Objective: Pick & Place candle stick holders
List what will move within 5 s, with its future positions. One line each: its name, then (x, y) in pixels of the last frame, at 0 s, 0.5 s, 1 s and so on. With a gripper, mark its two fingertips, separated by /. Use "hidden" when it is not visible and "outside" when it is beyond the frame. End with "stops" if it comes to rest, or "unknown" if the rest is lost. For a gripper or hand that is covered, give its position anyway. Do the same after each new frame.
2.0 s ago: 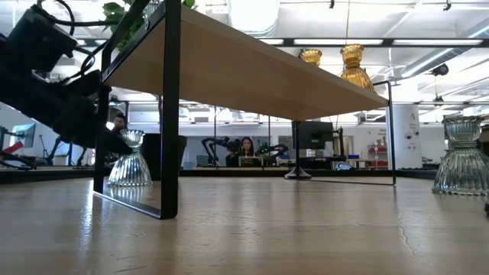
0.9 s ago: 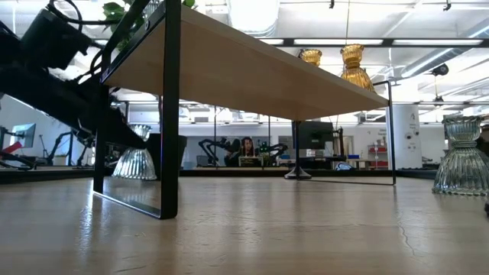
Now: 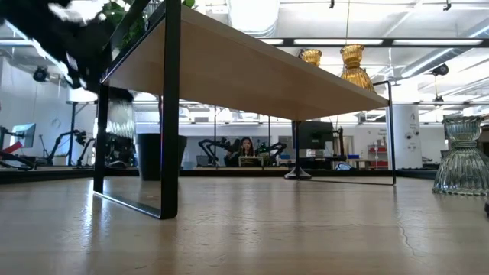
clear ribbed glass candlestick holder: (119, 115) hidden hidden hidden hidden hidden hidden hidden hidden hidden (233, 0)
robot's left gripper: (130, 98)/(132, 94) (120, 24)/(118, 13) outside outside outside outside outside outside outside outside outside
robot's right gripper: outside outside outside (425, 22)/(425, 22) (424, 17)/(424, 17) stops

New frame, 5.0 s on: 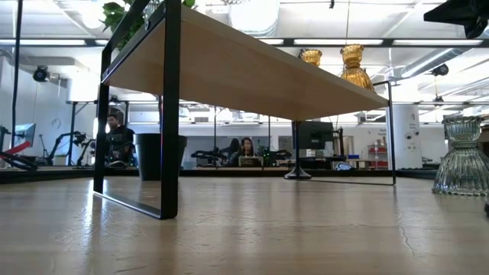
clear ribbed glass candlestick holder: (233, 0) (228, 7) (216, 22) (213, 27) (215, 28) (217, 28) (219, 28) (221, 27) (226, 25) (230, 23) (230, 23)
robot's left gripper: outside outside (213, 7)/outside (211, 13)/(220, 3) (214, 17)/(223, 8) (215, 16)/(228, 2) (216, 13)/outside (218, 8)/outside outside outside outside

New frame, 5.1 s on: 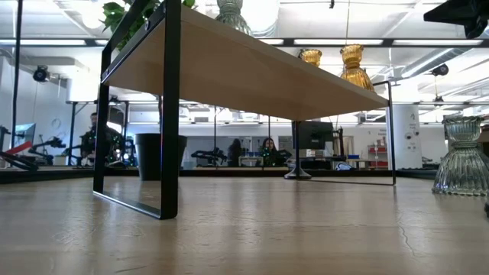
robot's left gripper: outside outside outside outside outside (198, 4)/(199, 4) (188, 18)/(188, 18) outside outside outside outside

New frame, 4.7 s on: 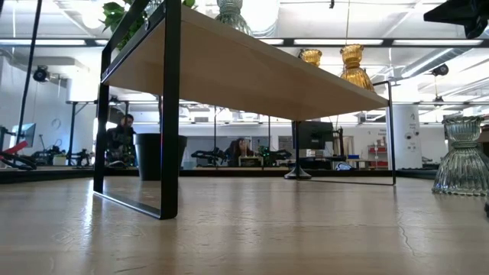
clear ribbed glass candlestick holder: (230, 23) (230, 24) (230, 27) (229, 28) (229, 29) (228, 30) (228, 30) (219, 29) stops
robot's left gripper: outside outside outside outside outside outside outside (212, 2)/(212, 2) (211, 2)/(211, 2) outside outside

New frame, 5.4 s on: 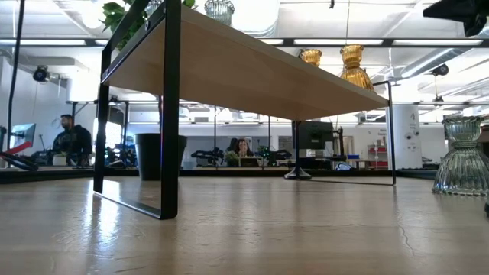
robot's right gripper: (423, 15)/(423, 15) outside outside outside outside outside outside outside outside outside outside/(484, 147)

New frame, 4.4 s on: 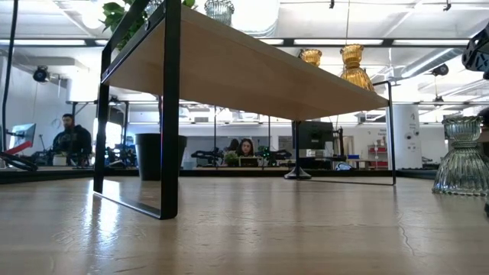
clear ribbed glass candlestick holder: (464, 158) (462, 158) (460, 159) (451, 159) (445, 159) (444, 159) (450, 151) (441, 104) hidden hidden hidden
robot's right gripper: outside outside/(487, 149) outside/(475, 140) (471, 132)/(455, 140) (455, 141)/(442, 149) (441, 141)/(427, 150) (431, 134)/(423, 141) (422, 91)/(414, 99) outside/(380, 4) outside outside

